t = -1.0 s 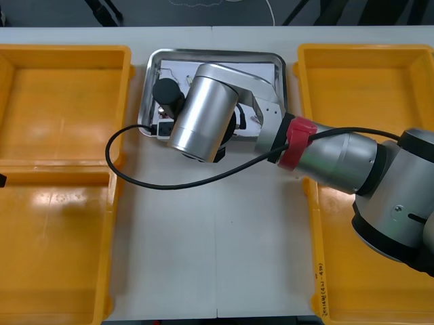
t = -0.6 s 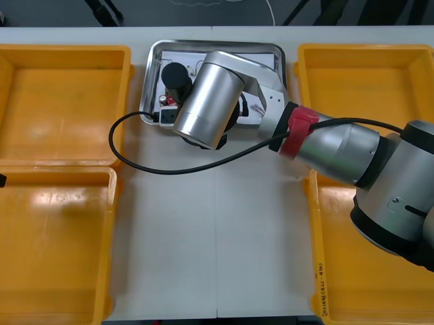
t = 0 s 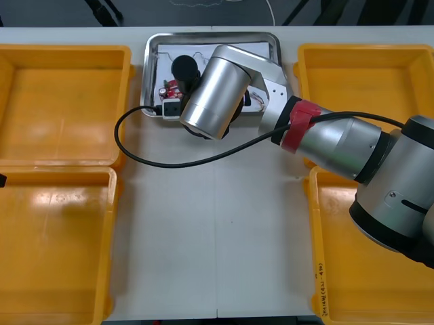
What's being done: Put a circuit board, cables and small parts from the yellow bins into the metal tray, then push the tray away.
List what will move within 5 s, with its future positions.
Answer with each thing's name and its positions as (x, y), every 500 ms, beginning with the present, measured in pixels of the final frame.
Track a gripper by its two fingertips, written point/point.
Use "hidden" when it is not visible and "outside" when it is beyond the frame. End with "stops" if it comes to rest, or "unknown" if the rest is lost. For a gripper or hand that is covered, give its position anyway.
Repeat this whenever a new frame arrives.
robot's right gripper: (209, 118)/(209, 113) (208, 116)/(208, 111) (209, 123)/(207, 102) (206, 127)/(205, 106) (207, 130)/(209, 108) (229, 131)/(240, 111) (275, 149)/(289, 132) (310, 168)/(329, 155) (336, 192)/(358, 185) (353, 204)/(377, 201) (359, 204)/(384, 203)

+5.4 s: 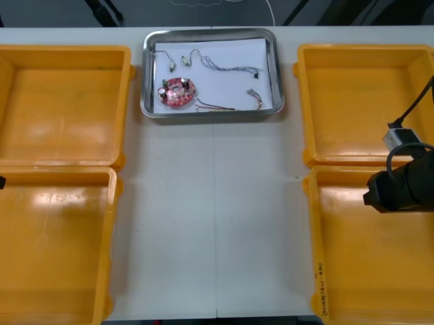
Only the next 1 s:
robot's right gripper: (362, 201)/(386, 201) (373, 193)/(398, 195) (377, 195)/(400, 195)

